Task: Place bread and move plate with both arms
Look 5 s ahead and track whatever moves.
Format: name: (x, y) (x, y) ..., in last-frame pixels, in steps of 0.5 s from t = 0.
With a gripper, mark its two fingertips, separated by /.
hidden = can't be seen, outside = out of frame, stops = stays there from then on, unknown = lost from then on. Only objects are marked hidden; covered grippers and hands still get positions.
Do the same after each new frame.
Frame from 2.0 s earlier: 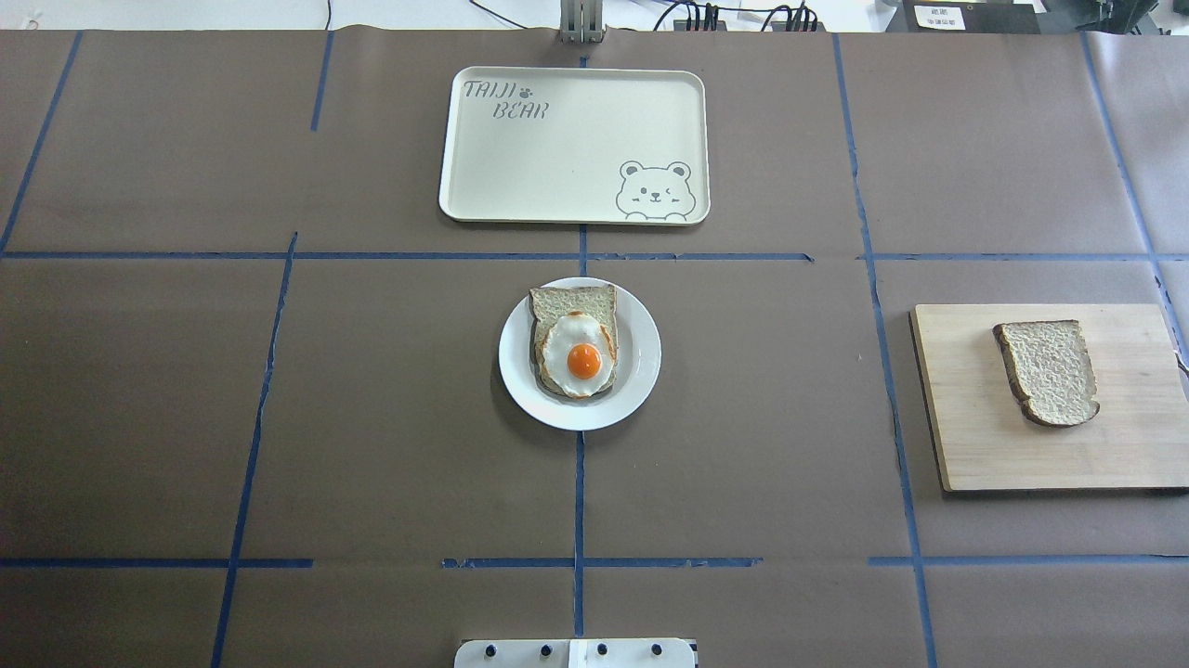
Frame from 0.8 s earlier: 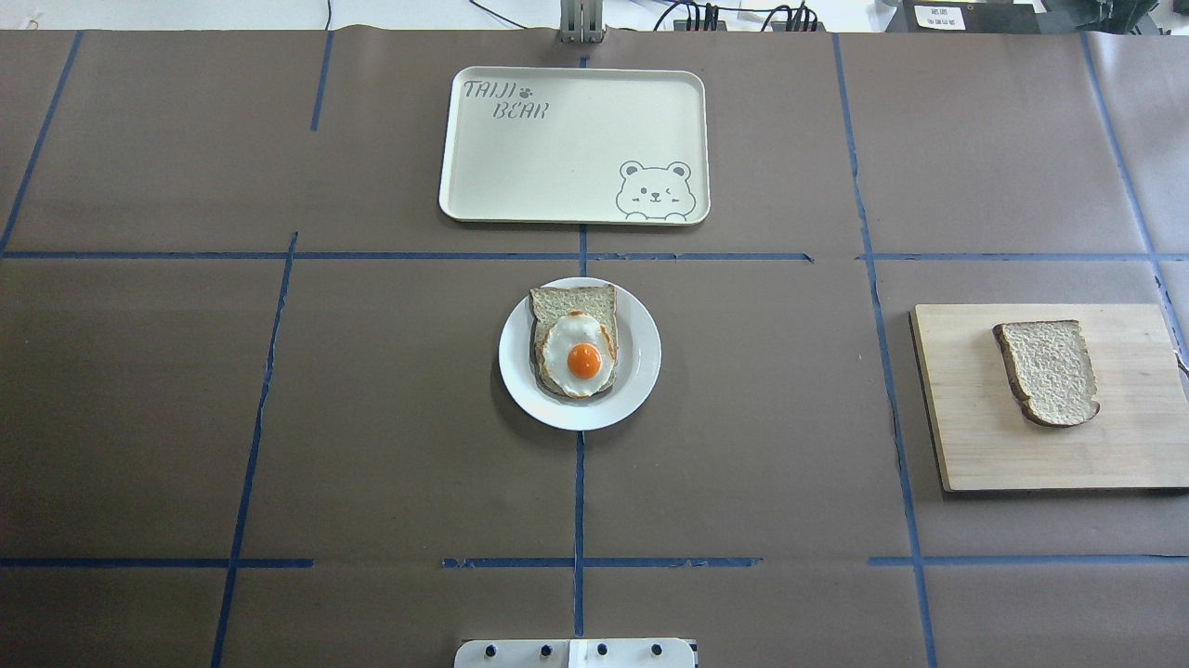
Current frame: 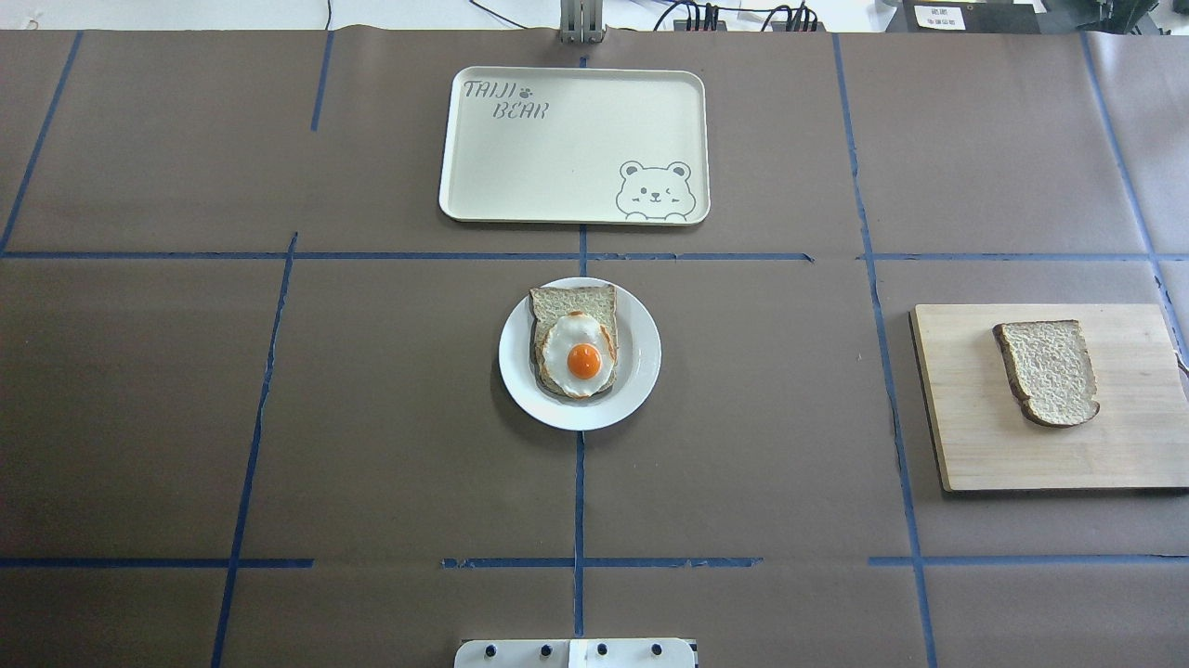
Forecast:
robot's right gripper: outside outside (1129, 323)/outside (1061, 350)/(1125, 358) (1042, 348)/(1106, 356) (1052, 356)/(1114, 364) (1059, 361)/(1113, 369) (1063, 364)/(1098, 368) stops

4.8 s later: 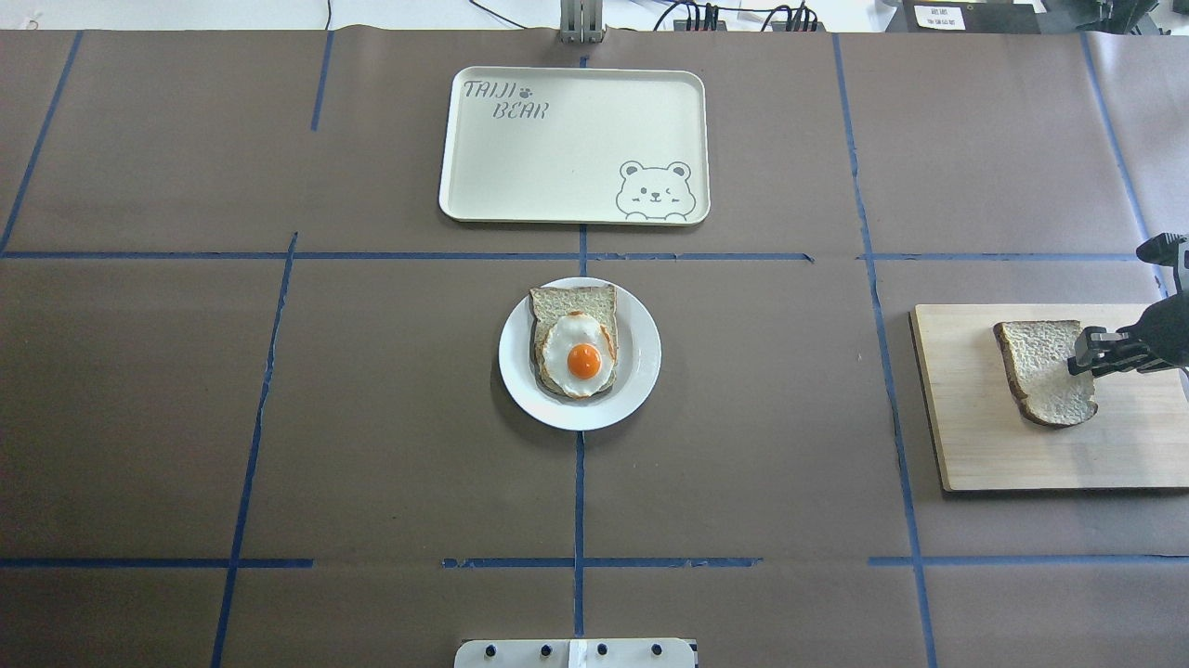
plain bread slice: (1048, 371) (1047, 369) (1046, 366) (1022, 333) (990, 290) (918, 254) (727, 244) (625, 298) (571, 331) (578, 338) (580, 340)
robot's right gripper: (1071, 368)/(1091, 370) (1072, 367)/(1087, 369) (1082, 359)/(1087, 360) (1117, 341)/(1118, 342) (1105, 308)/(1107, 308) (967, 231)/(968, 231) (752, 234)/(754, 235) (621, 306)/(622, 307) (607, 324)/(608, 324) (619, 333)/(620, 333) (610, 332)/(628, 335)

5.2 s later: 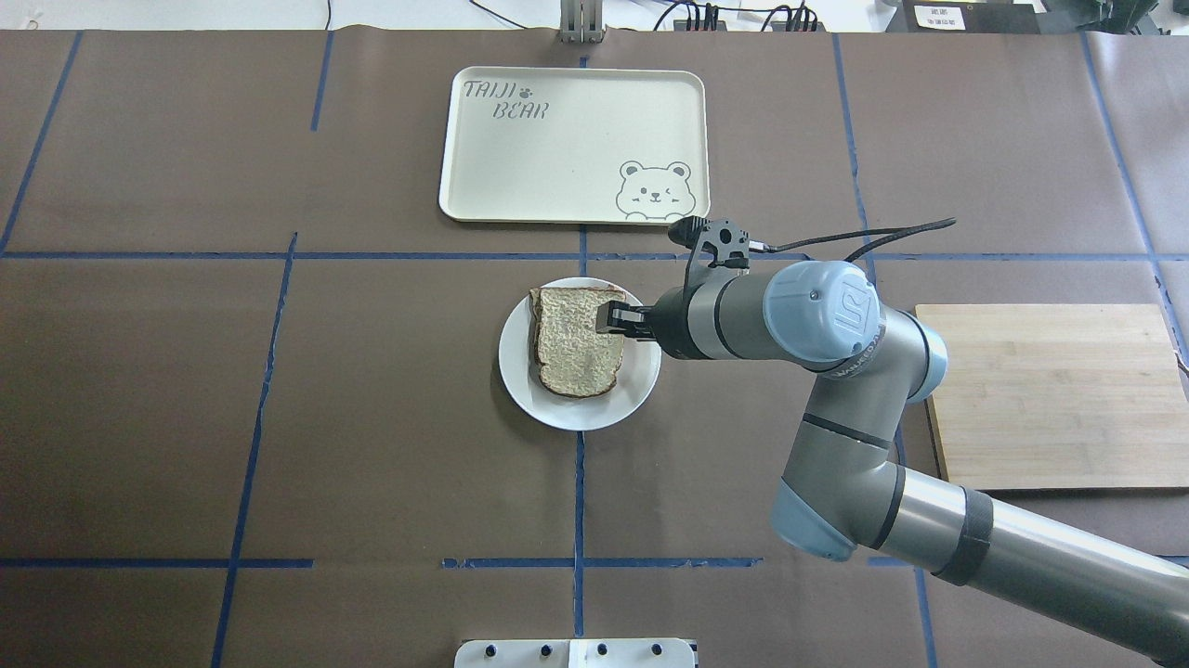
robot's left gripper: outside outside (8, 237)/(68, 237) (124, 236)/(175, 219) (227, 258)/(266, 230) (317, 294)/(344, 259) (406, 336)/(431, 306) (446, 353)/(472, 322) (467, 366)/(494, 335) (482, 372)/(505, 343) (504, 378)/(523, 354)
robot's right gripper: (604, 325)/(637, 331) (626, 275)/(688, 292) (714, 235)/(787, 238) (817, 220)/(898, 202) (892, 202)/(972, 185) (913, 201)/(993, 186) (927, 195)/(1007, 183) (929, 194)/(1009, 183) (931, 196)/(1012, 185) stops

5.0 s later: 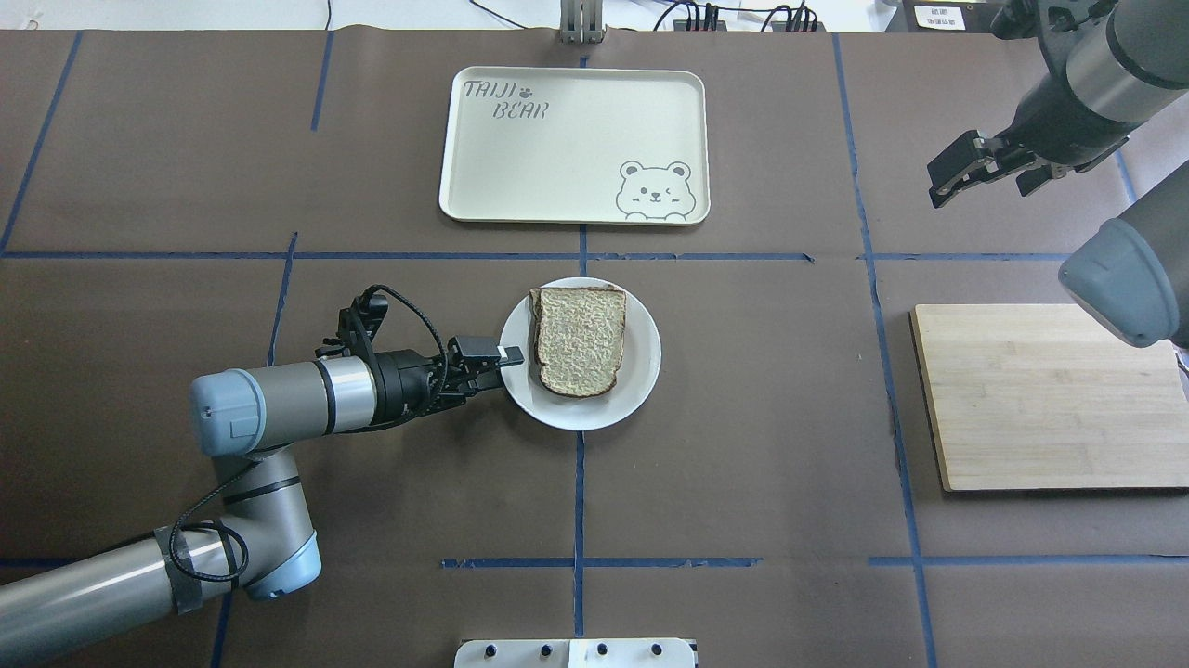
plain bread slice: (580, 340) (580, 340) (580, 340) (585, 328) (596, 305) (593, 242) (589, 188) (584, 135) (580, 116) stops
white round plate: (580, 353) (580, 353) (580, 353) (585, 347) (596, 329) (595, 270) (592, 215) (590, 162) (586, 140) stops
bread slice with fried egg: (574, 341) (574, 341) (574, 341) (577, 336) (589, 318) (585, 257) (581, 204) (577, 152) (573, 131) stops
robot's left gripper: (505, 377)/(524, 354) (519, 376)/(535, 357) (526, 375)/(541, 357) (536, 367)/(538, 363) (548, 351)/(550, 348) (546, 293)/(547, 290) (553, 194)/(554, 191) (551, 172)/(553, 170) (552, 166)/(553, 164) (526, 169)/(535, 151) (422, 170)/(452, 115)
robot's right gripper: (936, 201)/(1017, 190) (942, 204)/(1022, 193) (947, 202)/(1028, 191) (952, 200)/(1033, 190) (958, 203)/(1039, 193) (989, 206)/(1070, 195) (1028, 203)/(1108, 194) (1034, 197)/(1115, 189) (1034, 196)/(1115, 188) (1034, 196)/(1115, 188) (1042, 203)/(1122, 194)

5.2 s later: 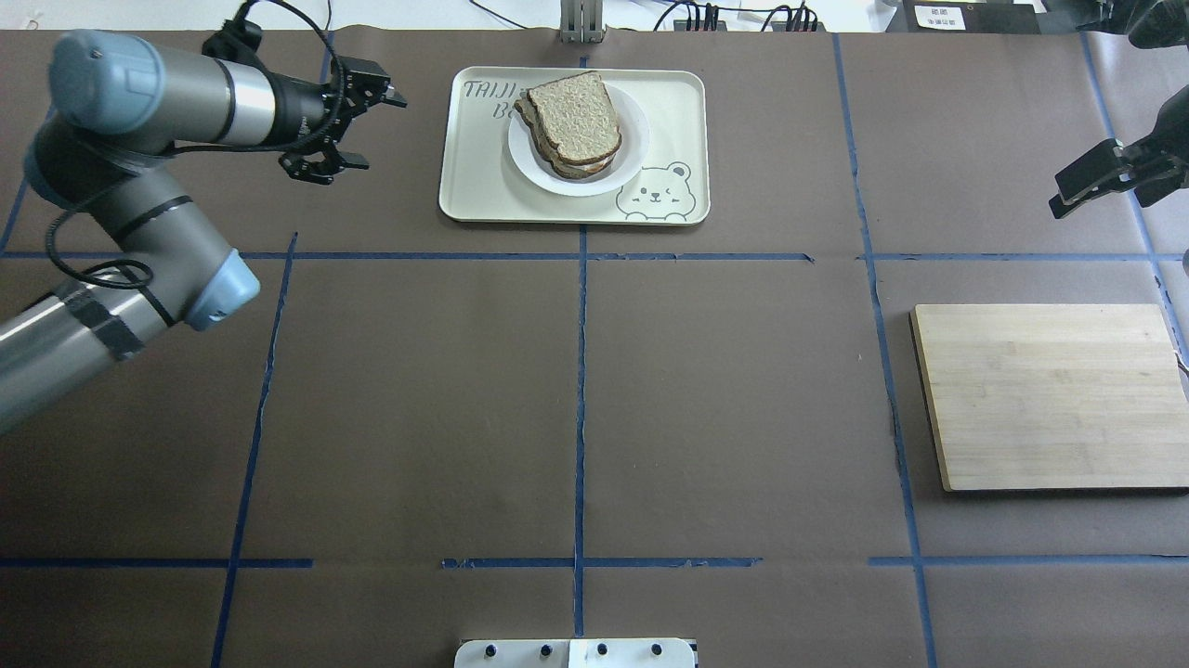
robot's left gripper: (365, 158)/(398, 101) (157, 140)/(199, 96) outside/(39, 156) outside outside outside outside stops
robot's right gripper: (1060, 212)/(1140, 200) (1173, 243)/outside outside outside outside outside outside outside outside outside outside

